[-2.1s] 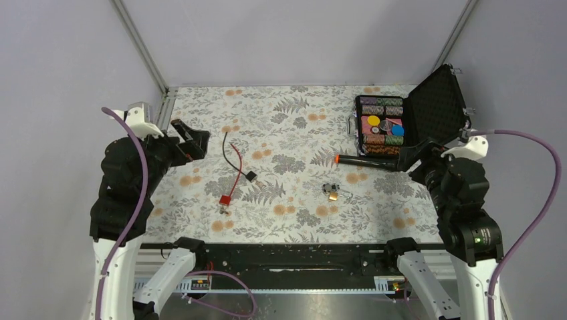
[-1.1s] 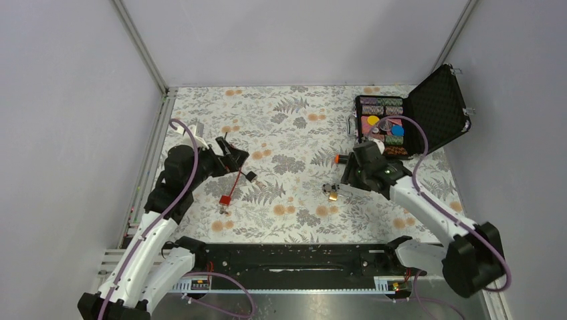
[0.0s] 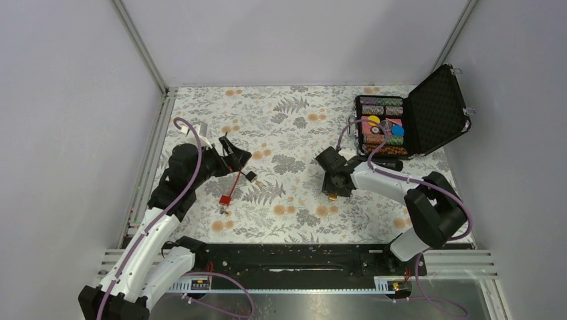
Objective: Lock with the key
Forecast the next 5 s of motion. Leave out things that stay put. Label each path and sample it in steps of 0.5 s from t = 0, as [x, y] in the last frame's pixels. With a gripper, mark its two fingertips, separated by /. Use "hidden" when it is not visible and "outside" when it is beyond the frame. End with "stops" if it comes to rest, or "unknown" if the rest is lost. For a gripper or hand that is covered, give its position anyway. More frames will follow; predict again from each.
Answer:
brass padlock: [338, 195] [338, 195] [333, 197] [333, 197] [333, 197] [333, 197] [332, 196] [334, 197] [332, 187] [325, 169] [323, 164]
key with figurine keychain: [330, 188] [329, 188] [326, 188] [325, 188] [325, 189] [324, 190] [323, 192] [323, 193] [322, 192] [318, 186] [317, 186]
robot's left gripper: [230, 159]/[250, 153] [230, 159]/[250, 154] [231, 160]/[251, 155] [231, 160]/[251, 155] [231, 161]/[252, 155] [231, 161]/[252, 156] [231, 161]/[252, 156] [230, 162]/[251, 158] [250, 168]/[269, 168] [289, 166]/[305, 178] [315, 167]/[328, 181]
robot's right gripper: [329, 191]/[340, 193] [330, 194]/[336, 195] [326, 195]/[339, 197] [336, 185]/[345, 189] [336, 191]/[341, 195] [331, 190]/[337, 196] [332, 189]/[337, 194] [337, 192]/[337, 192] [335, 181]/[335, 181] [326, 165]/[326, 165] [326, 163]/[326, 163]

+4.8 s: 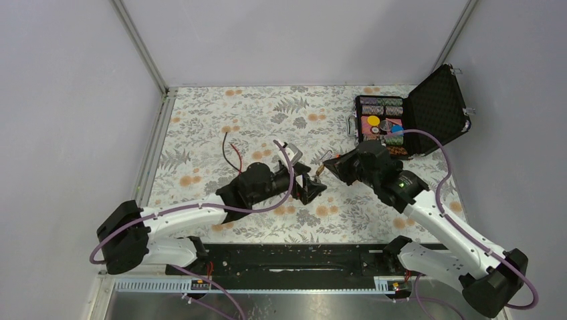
brass padlock: [323, 164] [323, 164] [322, 165] [322, 166] [319, 168] [304, 163] [297, 165] stops
key with figurine keychain: [317, 186] [317, 187] [314, 187] [312, 187] [307, 186] [289, 184] [280, 185] [278, 188] stops
robot's left gripper: [311, 169]/[326, 185] [318, 164]/[326, 171] [317, 164]/[326, 172] [315, 166]/[324, 174] [315, 170]/[317, 172] [298, 163]/[299, 165] [292, 164]/[293, 167] [294, 171]/[294, 174] [296, 172]/[296, 175] [296, 172]/[296, 174] [297, 166]/[297, 168]
robot's right gripper: [326, 162]/[326, 162] [327, 164]/[327, 164] [325, 165]/[325, 165] [326, 166]/[326, 166] [324, 155]/[332, 172] [318, 154]/[333, 149] [310, 167]/[316, 155] [310, 171]/[311, 165] [311, 169]/[311, 169] [308, 166]/[308, 166] [303, 157]/[303, 157]

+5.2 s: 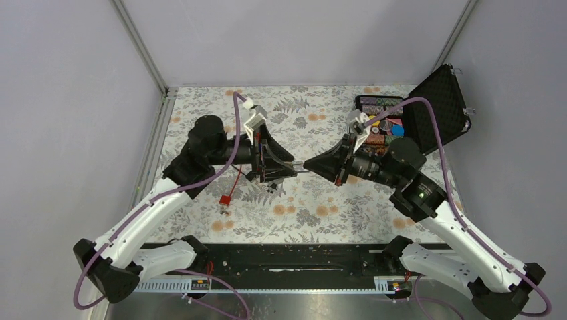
brass padlock: [295, 167] [297, 194] [294, 202] [294, 202] [296, 181] [294, 158] [291, 141] [289, 140] [288, 140] [280, 129] [293, 127]
key with figurine keychain: [274, 186] hidden [283, 216] [285, 214] [281, 199] [286, 180] [290, 166] [286, 169] [280, 170] [286, 189] [304, 167]
robot's left gripper: [294, 158]/[297, 171] [291, 167]/[293, 187] [299, 195]/[297, 210] [299, 204]/[299, 206] [303, 185]/[304, 187] [303, 151]/[304, 153] [301, 141]/[301, 143] [299, 139]/[300, 142] [298, 138]/[299, 141] [289, 127]/[290, 130] [293, 126]/[295, 126]
robot's right gripper: [304, 162]/[304, 162] [306, 187]/[306, 187] [300, 194]/[300, 194] [299, 193]/[299, 193] [294, 186]/[304, 172] [288, 169]/[294, 155] [285, 160]/[285, 152] [285, 158]/[285, 154] [284, 160]/[284, 156] [285, 184]/[285, 180] [306, 159]/[311, 159]

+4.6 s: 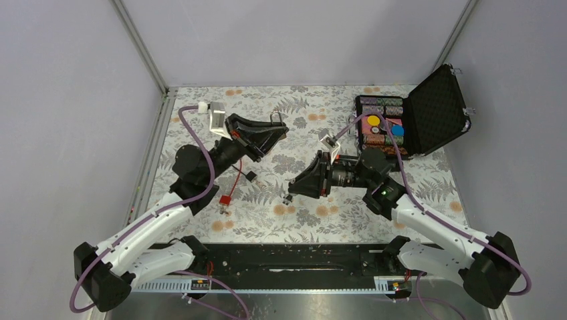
brass padlock: [277, 125] [299, 128] [307, 133] [311, 136] [311, 136] [311, 136] [311, 136] [311, 136] [311, 136] hidden hidden
key with figurine keychain: [289, 196] [309, 156] [315, 145] [315, 143] [318, 145] [319, 146] [319, 146] [319, 146] [319, 146] hidden hidden
black cable lock: [240, 164] [240, 164] [240, 164] [240, 164] [240, 164] [240, 164] [240, 164] [240, 164] [244, 155] [250, 142] [257, 135]
robot's left gripper: [286, 124]/[288, 126] [301, 128]/[303, 128] [314, 134]/[316, 133] [306, 137]/[314, 136] [284, 134]/[294, 131] [242, 138]/[266, 132] [208, 141]/[232, 132] [203, 145]/[228, 136] [202, 145]/[228, 136] [191, 147]/[216, 135] [225, 144]/[245, 135]
robot's right gripper: [288, 188]/[289, 183] [313, 146]/[318, 146] [322, 142]/[326, 144] [318, 135]/[323, 138] [315, 137]/[328, 144] [287, 155]/[308, 153] [250, 183]/[265, 171] [250, 183]/[261, 172] [260, 175]/[266, 169] [264, 149]/[271, 143] [277, 154]/[285, 149]

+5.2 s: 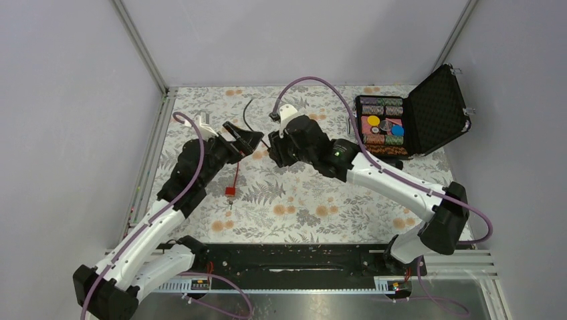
black cable lock: [260, 135] [263, 132] [268, 133] [281, 136] [283, 135] [285, 128] [286, 129] [285, 128] [278, 127] [280, 142] [281, 146]
robot's left gripper: [245, 142]/[262, 133] [263, 133]/[264, 132] [269, 134]/[269, 134] [281, 141]/[281, 142] [278, 140]/[287, 149] [279, 150]/[287, 158] [280, 149]/[287, 157] [282, 152]/[285, 154] [269, 153]/[273, 155] [268, 166]/[271, 170] [269, 171]/[271, 175]
robot's right gripper: [271, 154]/[279, 149] [268, 155]/[276, 150] [273, 154]/[291, 145] [273, 132]/[284, 130] [273, 128]/[273, 128] [279, 118]/[279, 118] [281, 119]/[281, 119] [274, 119]/[289, 122] [319, 113]/[336, 111] [313, 132]/[326, 117] [315, 138]/[318, 134]

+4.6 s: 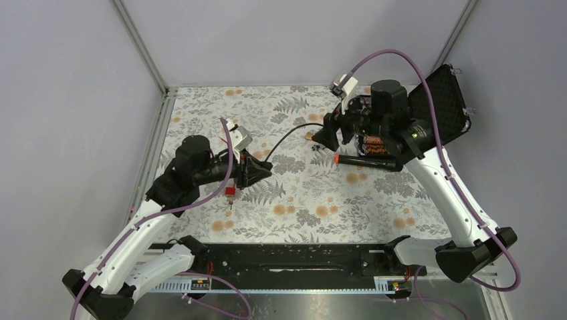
black cable lock: [281, 146] [281, 146] [277, 145] [269, 145] [265, 147] [264, 146] [263, 143] [263, 140] [266, 143] [269, 148] [270, 146]
robot's left gripper: [269, 168]/[271, 172] [268, 171]/[271, 175] [275, 166]/[277, 170] [278, 162]/[279, 168] [278, 162]/[279, 167] [276, 156]/[278, 160] [277, 156]/[279, 160] [277, 155]/[279, 157] [278, 154]/[280, 156] [275, 149]/[280, 153] [277, 151]/[285, 157]
robot's right gripper: [312, 137]/[324, 122] [315, 139]/[315, 139] [290, 142]/[290, 142] [273, 134]/[273, 134] [266, 141]/[266, 141] [266, 142]/[266, 142] [263, 141]/[263, 141] [267, 136]/[267, 136] [267, 134]/[267, 134] [270, 142]/[270, 142] [272, 137]/[272, 137]

